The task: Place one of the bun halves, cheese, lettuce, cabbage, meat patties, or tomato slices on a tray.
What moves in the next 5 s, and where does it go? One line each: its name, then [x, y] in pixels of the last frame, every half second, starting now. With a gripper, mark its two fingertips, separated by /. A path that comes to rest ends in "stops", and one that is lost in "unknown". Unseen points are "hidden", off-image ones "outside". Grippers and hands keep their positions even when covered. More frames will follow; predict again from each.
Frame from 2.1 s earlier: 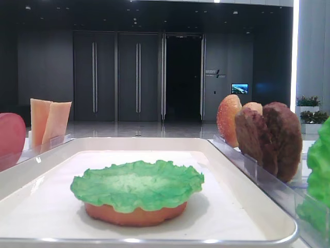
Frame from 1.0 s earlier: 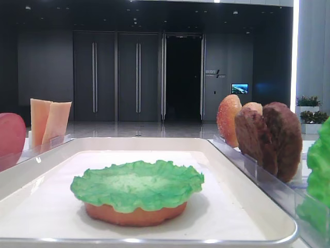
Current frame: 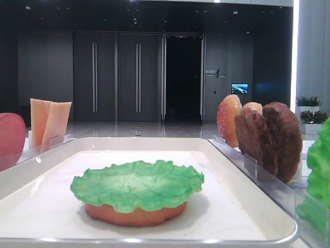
robot's left gripper: outside outside outside outside outside outside outside/[31, 66] [1, 100]/[41, 98] outside/[36, 129] outside/[24, 141] outside/[4, 139]

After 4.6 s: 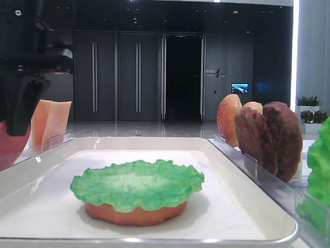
red tomato slice: [6, 141] [7, 137] [7, 134] [17, 114] [31, 88] [49, 74] [75, 80] [102, 86] [132, 99] [161, 118] [168, 132]
robot's left gripper: outside/[17, 141] outside/[1, 139] [2, 126]/[6, 126] [17, 94]/[22, 94] [24, 72]/[29, 71] [48, 60]/[53, 59] [75, 67]/[80, 65] [97, 73]/[102, 71] [124, 89]/[129, 86] [160, 107]/[165, 103] [161, 115]/[166, 111]

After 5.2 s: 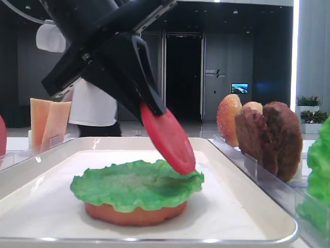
red tomato slice: [168, 137] [166, 142] [166, 147] [160, 147] [154, 151] [145, 170] [140, 179] stops
robot's left gripper: [160, 124]/[165, 121] [159, 127]/[164, 124] [157, 134]/[162, 130] [143, 143]/[166, 128] [123, 153]/[157, 134] [99, 138]/[133, 121] [81, 114]/[112, 101] [51, 77]/[78, 72] [58, 64]/[84, 60] [40, 66]/[65, 64] [2, 56]/[27, 55]

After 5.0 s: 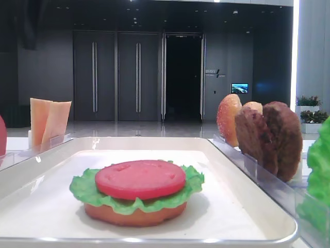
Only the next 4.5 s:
robot's left gripper: [5, 57]/[30, 55] outside outside outside outside outside outside outside outside outside

